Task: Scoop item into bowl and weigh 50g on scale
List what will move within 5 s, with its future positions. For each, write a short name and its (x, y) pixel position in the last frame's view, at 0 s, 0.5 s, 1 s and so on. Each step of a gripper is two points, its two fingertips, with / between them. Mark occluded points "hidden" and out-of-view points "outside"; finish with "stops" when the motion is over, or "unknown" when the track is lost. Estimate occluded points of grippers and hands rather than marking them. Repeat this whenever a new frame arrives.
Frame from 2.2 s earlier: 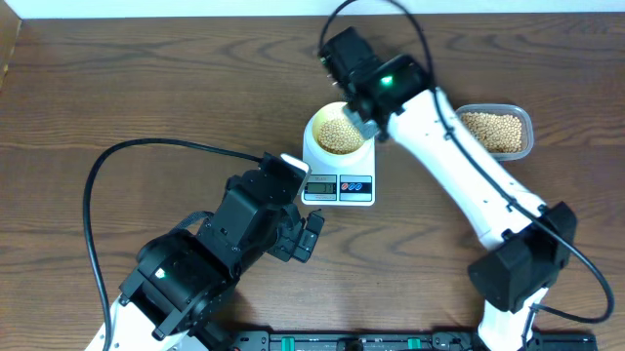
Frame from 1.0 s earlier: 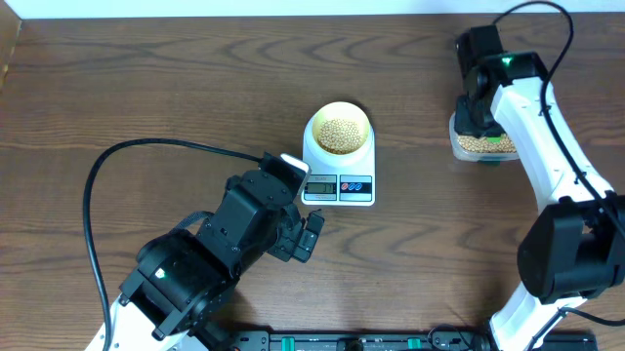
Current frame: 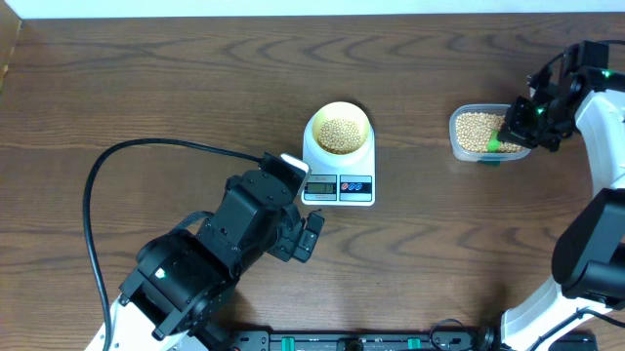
green plastic scoop: (494, 140) (493, 138) (492, 136) (491, 135) (488, 124) (484, 114) (481, 104) (408, 110) (374, 113) (366, 116) (362, 118)
robot's right gripper: (501, 136)/(501, 136) (491, 136)/(491, 136) (502, 136)/(502, 136) (504, 137)/(504, 137) (523, 132)/(523, 132) (538, 123)/(538, 123) (491, 113)/(491, 113) (419, 117)/(419, 117) (385, 116)/(385, 116) (373, 118)/(373, 118) (375, 119)/(375, 119)

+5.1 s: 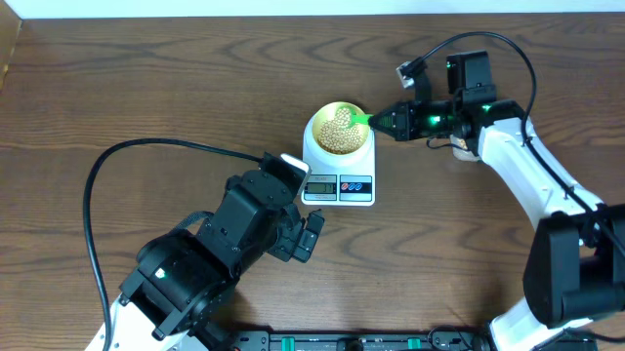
green plastic scoop: (361, 119) (358, 124) (355, 130) (361, 119) (360, 120) (362, 118) (474, 96) (522, 100) (484, 86) (446, 71) (413, 66)
robot's right gripper: (372, 122)/(372, 122) (376, 128)/(376, 128) (367, 134)/(367, 134) (372, 123)/(372, 123) (371, 127)/(371, 127) (373, 125)/(373, 125) (480, 106)/(480, 106) (520, 114)/(520, 114) (514, 72)/(514, 72) (475, 37)/(475, 37) (408, 84)/(408, 84)

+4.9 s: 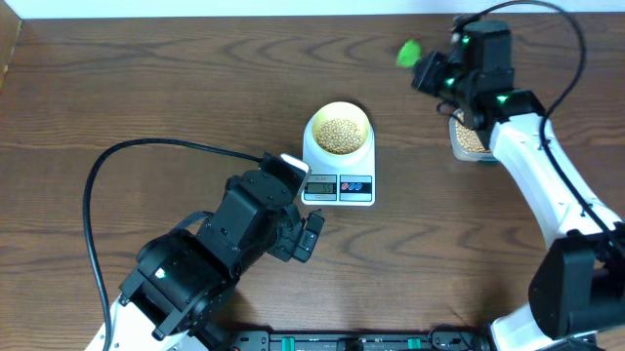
green plastic scoop: (416, 59) (401, 90) (378, 119) (362, 129) (358, 130) (359, 128) (355, 131) (346, 134) (343, 137) stops
robot's right gripper: (417, 69)/(417, 69) (402, 120)/(402, 120) (388, 124)/(388, 124) (372, 133)/(372, 133) (366, 134)/(366, 134) (365, 133)/(365, 133) (361, 136)/(361, 136) (353, 142)/(353, 142) (351, 145)/(351, 145) (350, 148)/(350, 148) (347, 148)/(347, 148)

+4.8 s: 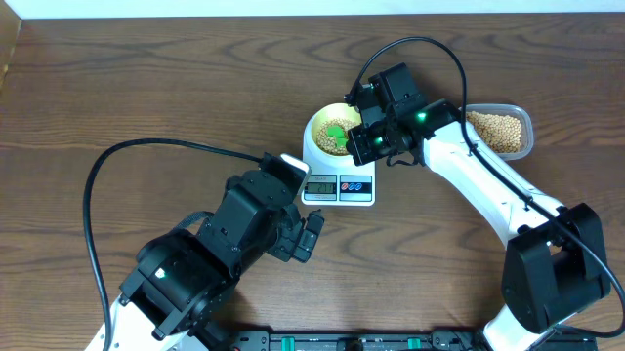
green plastic scoop: (342, 138) (336, 139) (340, 132) (345, 123) (360, 110) (400, 88) (440, 84) (467, 99) (494, 115) (516, 129) hidden
robot's right gripper: (350, 148)/(350, 148) (343, 144)/(343, 144) (347, 138)/(347, 138) (353, 127)/(353, 127) (370, 115)/(370, 115) (417, 85)/(417, 85) (443, 83)/(443, 83) (485, 92)/(485, 92) (506, 121)/(506, 121) (521, 133)/(521, 133) (489, 132)/(489, 132)

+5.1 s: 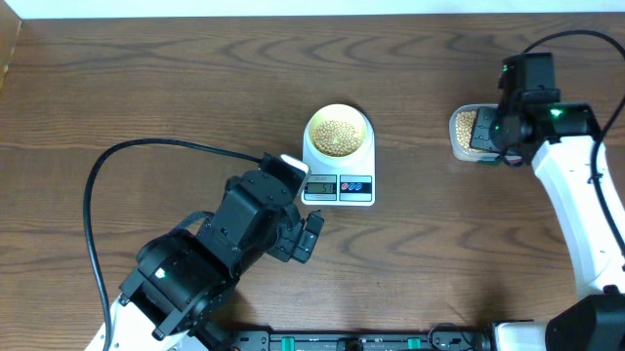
green plastic scoop: hidden hidden hidden (366, 112) (353, 136) (349, 134) (347, 130) (344, 133) (343, 135) (342, 133) (344, 129)
robot's right gripper: (490, 135)/(490, 135) (508, 128)/(508, 128) (434, 87)/(434, 87) (367, 127)/(367, 127) (367, 143)/(367, 143) (355, 136)/(355, 136) (356, 139)/(356, 139) (353, 140)/(353, 140) (349, 143)/(349, 143) (347, 143)/(347, 143) (352, 132)/(352, 132)

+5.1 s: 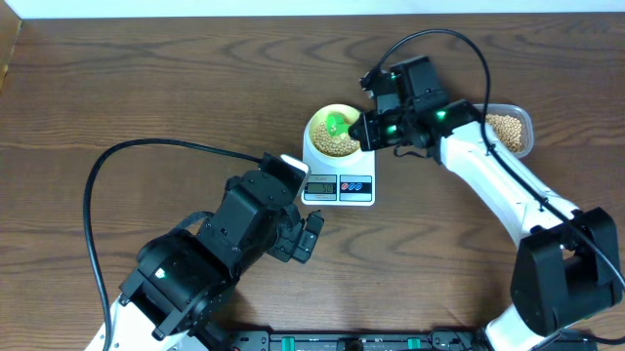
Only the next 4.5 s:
green plastic scoop: (344, 128) (378, 101) (413, 73) (455, 73) (485, 102) (504, 120) (516, 125) hidden hidden (496, 142)
robot's right gripper: (353, 131)/(353, 131) (366, 121)/(366, 121) (422, 82)/(422, 82) (470, 69)/(470, 69) (500, 109)/(500, 109) (515, 129)/(515, 129) (504, 130)/(504, 130) (494, 150)/(494, 150) (480, 142)/(515, 148) (485, 153)/(547, 154)

